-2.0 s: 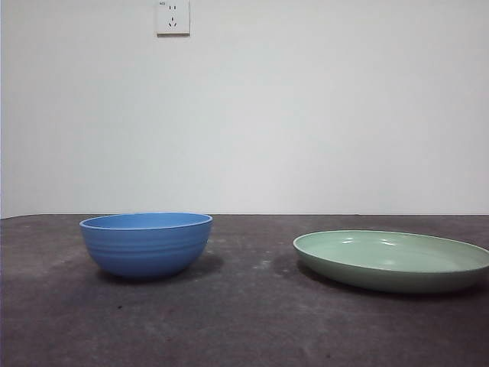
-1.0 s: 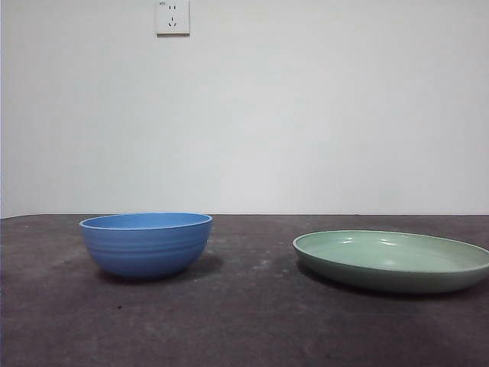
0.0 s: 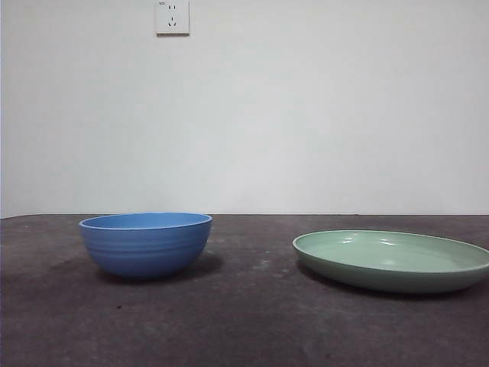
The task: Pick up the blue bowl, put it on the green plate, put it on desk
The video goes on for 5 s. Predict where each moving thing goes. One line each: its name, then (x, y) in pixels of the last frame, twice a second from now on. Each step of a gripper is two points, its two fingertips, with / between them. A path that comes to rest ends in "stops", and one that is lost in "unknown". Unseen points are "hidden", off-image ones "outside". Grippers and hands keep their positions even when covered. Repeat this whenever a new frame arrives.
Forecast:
blue bowl: (146, 245) (146, 245) (146, 245) (146, 245) (146, 245) (146, 245) (146, 245) (146, 245) (144, 245) (194, 154) (281, 93)
left gripper: outside (2, 6)/(5, 3) outside (43, 18)/(84, 0) (49, 83)/(95, 60) (61, 179)/(112, 158) (72, 232)/(119, 219) (85, 240)/(106, 235) (86, 236)/(102, 237) (136, 151)/(148, 148) (225, 103)/(234, 97)

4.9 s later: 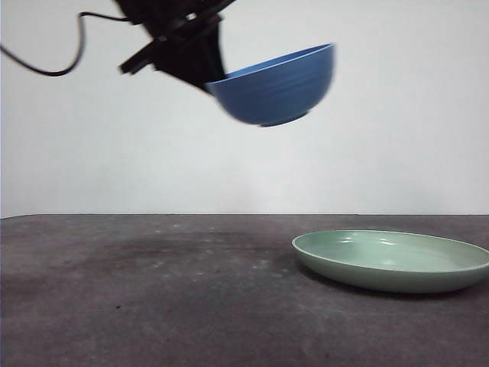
blue bowl: (271, 85) (351, 151) (374, 213) (377, 235) (390, 239) stops
left gripper: (215, 96)/(225, 89) (292, 160)/(301, 153) (316, 212)/(323, 210) (317, 234)/(327, 229) (319, 238)/(343, 226) (308, 226)/(338, 219) outside outside (126, 1)/(137, 0) (114, 13)/(128, 0) (114, 13)/(128, 0)

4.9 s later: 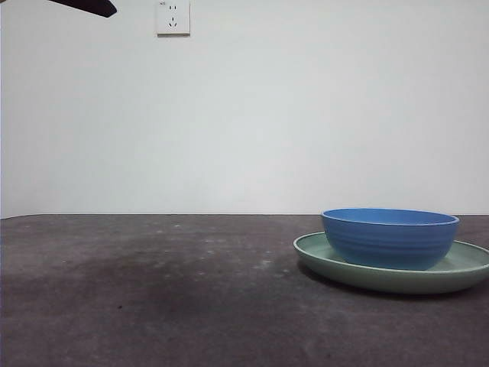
blue bowl: (390, 239) (390, 239) (390, 239) (389, 239) (383, 235) (365, 188) (294, 162) (243, 203) (226, 228) (227, 235) (228, 236)
green plate: (393, 261) (393, 261) (393, 261) (392, 261) (388, 258) (371, 210) (297, 185) (244, 227) (228, 251) (229, 258) (229, 259)
right gripper: outside outside (481, 167)/(487, 179) (466, 228)/(477, 230) (453, 253)/(468, 250) (435, 204)/(452, 201) (366, 181)/(384, 178) (317, 222)/(333, 220) (301, 245)/(317, 244) (311, 226)/(333, 234) (345, 95)/(369, 111)

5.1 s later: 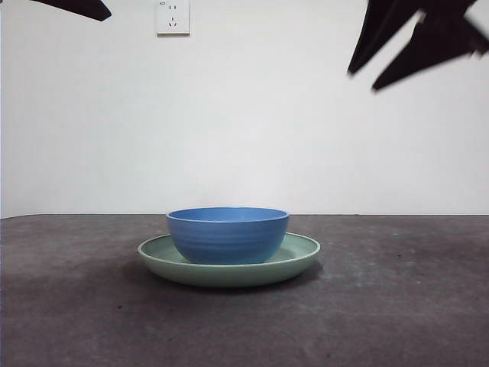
left gripper: (109, 17)/(123, 0) (109, 17)/(123, 0) (108, 17)/(123, 0) (104, 19)/(118, 0) (103, 5)/(110, 0) (103, 2)/(109, 0) (103, 2)/(109, 0) outside outside outside outside
right gripper: (350, 74)/(374, 90) (404, 0)/(426, 6) (443, 1)/(457, 39) (439, 5)/(455, 44) (442, 19)/(451, 33) stops

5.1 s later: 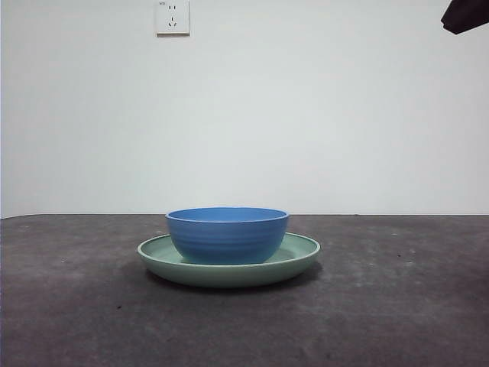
right gripper: (443, 21)/(450, 31) (442, 21)/(448, 30) (441, 20)/(448, 30) (446, 15)/(453, 25) (455, 8)/(462, 17) outside outside outside outside outside outside

